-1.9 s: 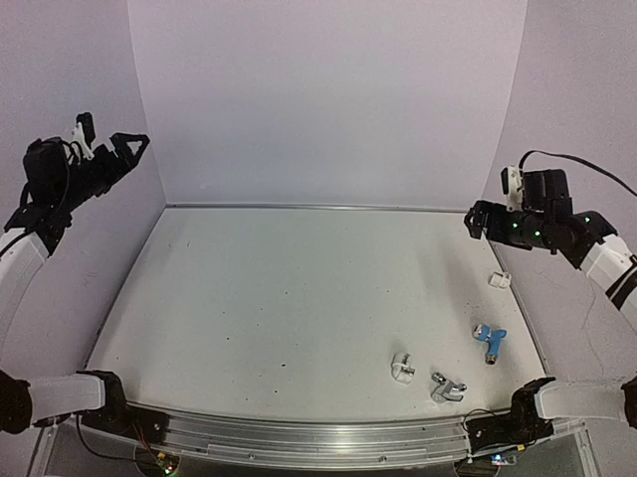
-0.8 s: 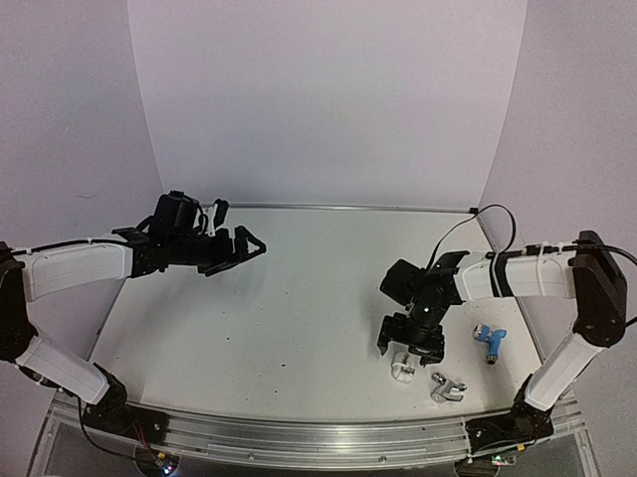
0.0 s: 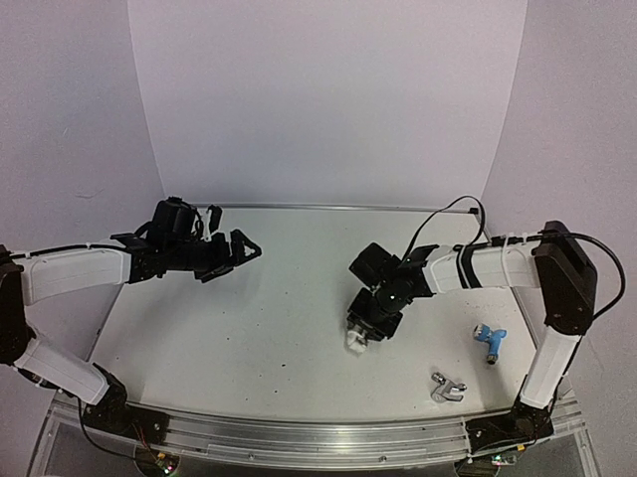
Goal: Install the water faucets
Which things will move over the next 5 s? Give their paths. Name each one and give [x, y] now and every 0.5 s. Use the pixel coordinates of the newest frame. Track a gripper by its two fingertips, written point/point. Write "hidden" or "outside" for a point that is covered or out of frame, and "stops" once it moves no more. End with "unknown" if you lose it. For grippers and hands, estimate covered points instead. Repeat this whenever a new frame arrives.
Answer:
white plastic elbow fitting: [357, 337] [302, 295] [294, 288] [294, 286] [254, 310] [237, 325] [231, 334] [225, 343] stops
chrome faucet: [447, 389] [447, 389] [447, 389] [447, 389] [447, 389] [447, 389] [447, 389] [447, 389] [416, 364] [341, 330] [334, 338]
left gripper: [261, 253]/[259, 250] [289, 285]/[288, 282] [295, 281]/[296, 276] [297, 282]/[299, 278] [247, 311]/[264, 311] [228, 313]/[252, 314] [223, 303]/[253, 302] [218, 293]/[254, 291] [235, 274]/[271, 265] [258, 284]/[288, 268] [242, 299]/[270, 280]
right gripper: [349, 328]/[366, 339] [298, 284]/[309, 301] [295, 274]/[302, 295] [291, 268]/[301, 298] [343, 316]/[375, 322] [380, 345]/[412, 341] [404, 360]/[428, 358] [429, 376]/[444, 375] [407, 359]/[415, 358] [331, 320]/[338, 325] [318, 337]/[334, 344]

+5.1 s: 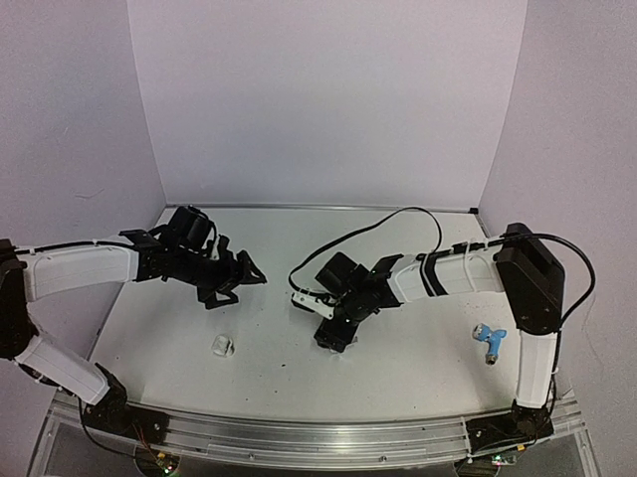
chrome faucet: [337, 341] [335, 339] [332, 338] [333, 331] [326, 296] [324, 280] [326, 281] [326, 282] [326, 285] [326, 289] [335, 295]
left gripper: [238, 300]/[266, 281] [257, 305]/[284, 288] [273, 306]/[299, 289] [288, 304]/[310, 288] [304, 293]/[313, 279] [313, 285]/[318, 274] [313, 279]/[320, 272] [313, 275]/[317, 269] [313, 278]/[317, 272] [313, 281]/[317, 275] [279, 294]/[296, 282]
right gripper: [320, 342]/[337, 350] [323, 339]/[338, 348] [330, 335]/[337, 342] [335, 329]/[338, 336] [333, 298]/[336, 304] [334, 283]/[336, 289] [331, 276]/[336, 286] [323, 264]/[333, 278] [320, 269]/[327, 280] [317, 275]/[322, 282] [328, 286]/[332, 292]

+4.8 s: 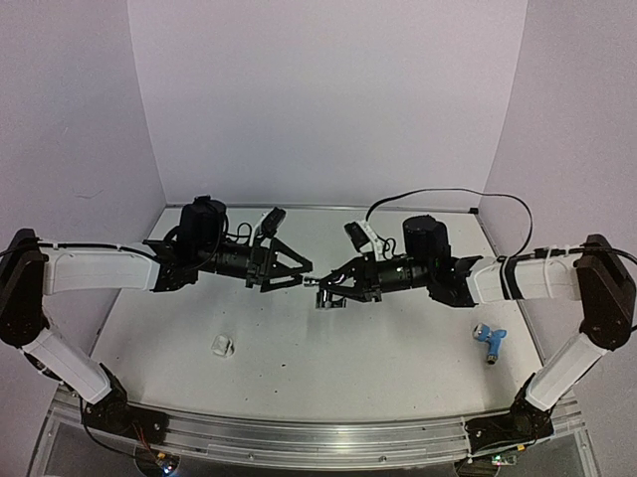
white plastic elbow fitting: [223, 346] [223, 346] [222, 346] [238, 330] [267, 290] [284, 242] [273, 232] [269, 229] [261, 226] [253, 230] [251, 248]
chrome faucet: [327, 292] [350, 301] [362, 307] [368, 300] [372, 280] [355, 254] [330, 243] [320, 237] [308, 234] [298, 237] [295, 255]
left gripper: [302, 281]/[313, 266] [240, 317]/[268, 310] [208, 340]/[239, 339] [227, 327]/[248, 329] [260, 289]/[279, 284] [279, 247]/[296, 227] [268, 239]/[285, 215] [263, 238]/[281, 212] [256, 234]/[273, 208] [249, 236]/[263, 213] [247, 250]/[262, 234]
right gripper: [320, 282]/[323, 288] [342, 293]/[347, 298] [355, 300]/[360, 304] [361, 292]/[366, 297] [365, 270]/[369, 278] [348, 239]/[346, 252] [323, 226]/[321, 241] [312, 220]/[309, 236] [302, 216]/[298, 233] [293, 220]/[289, 235] [289, 238]/[288, 252]

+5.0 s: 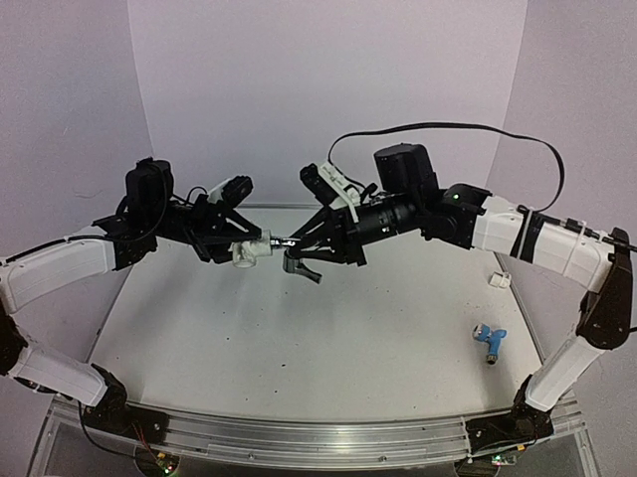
white plastic elbow fitting: [251, 247] [250, 254] [249, 254] [256, 233] [266, 211] [252, 240] [239, 285] [233, 304] [233, 301] [235, 296] [234, 295]
chrome faucet: [296, 254] [293, 266] [288, 274] [281, 263] [275, 247] [333, 273] [356, 312] [354, 330] stops
left gripper: [247, 249]/[262, 234] [246, 256]/[262, 241] [249, 253]/[262, 243] [260, 231]/[267, 224] [271, 211]/[272, 204] [255, 240]/[266, 233] [233, 284]/[250, 281] [225, 302]/[244, 303] [224, 301]/[243, 299] [226, 300]/[245, 291] [228, 302]/[246, 284]
right gripper: [289, 237]/[288, 251] [288, 249]/[286, 262] [286, 257]/[283, 268] [282, 247]/[279, 257] [278, 234]/[276, 241] [334, 262]/[333, 271] [353, 302]/[356, 311] [347, 321]/[351, 331] [340, 323]/[350, 335] [339, 320]/[354, 336] [338, 320]/[355, 339]

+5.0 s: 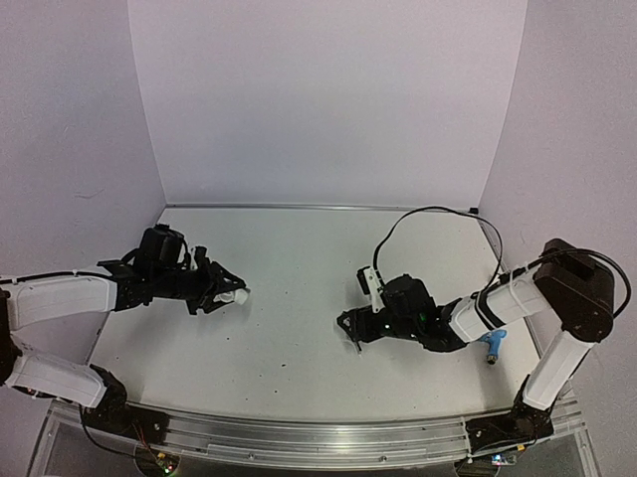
white plastic elbow fitting: [234, 295] [239, 282] [243, 273] [241, 238] [239, 201] [236, 204] [235, 208] [234, 208] [232, 207] [231, 202] [232, 194]
chrome faucet: [351, 332] [351, 331] [351, 327] [325, 268] [295, 204] [273, 204] [271, 206] [272, 209] stops
left gripper: [228, 302]/[246, 284] [236, 290]/[250, 270] [241, 281]/[254, 260] [242, 247]/[250, 224] [243, 211]/[247, 185] [243, 215]/[244, 190] [244, 218]/[244, 194] [241, 218]/[243, 193] [238, 217]/[241, 192] [233, 211]/[240, 187] [232, 200]/[241, 182]
right gripper: [337, 320]/[354, 339] [341, 325]/[355, 342] [343, 323]/[354, 337] [315, 261]/[322, 273] [283, 195]/[286, 206] [268, 196]/[273, 210] [264, 198]/[268, 211] [263, 198]/[265, 211] [262, 199]/[261, 211] [261, 196]/[258, 209] [261, 193]/[256, 206]

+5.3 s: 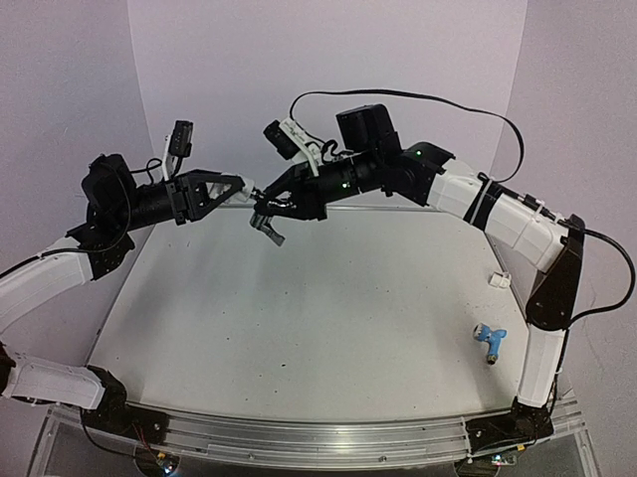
white plastic elbow fitting: [233, 189] [239, 196] [246, 190] [275, 170] [273, 179] [270, 189] [266, 198] [261, 192] [278, 184] [287, 192] [269, 213]
chrome faucet: [268, 214] [265, 235] [271, 232] [294, 207] [292, 213] [289, 220] [286, 227] [284, 238] [297, 223] [309, 216] [297, 233]
left gripper: [240, 189]/[243, 181] [243, 201]/[252, 185] [235, 196]/[246, 180] [217, 168]/[228, 147] [235, 183]/[249, 162] [254, 198]/[269, 177] [271, 212]/[287, 192] [267, 211]/[273, 199] [236, 203]/[247, 188] [242, 220]/[255, 180] [263, 228]/[275, 189]
right gripper: [262, 195]/[255, 208] [259, 212]/[254, 224] [264, 209]/[259, 221] [289, 192]/[286, 200] [287, 198]/[283, 207] [284, 203]/[280, 213] [281, 210]/[277, 221] [277, 218]/[271, 228] [291, 206]/[287, 215] [302, 203]/[299, 213] [289, 219]/[286, 230]

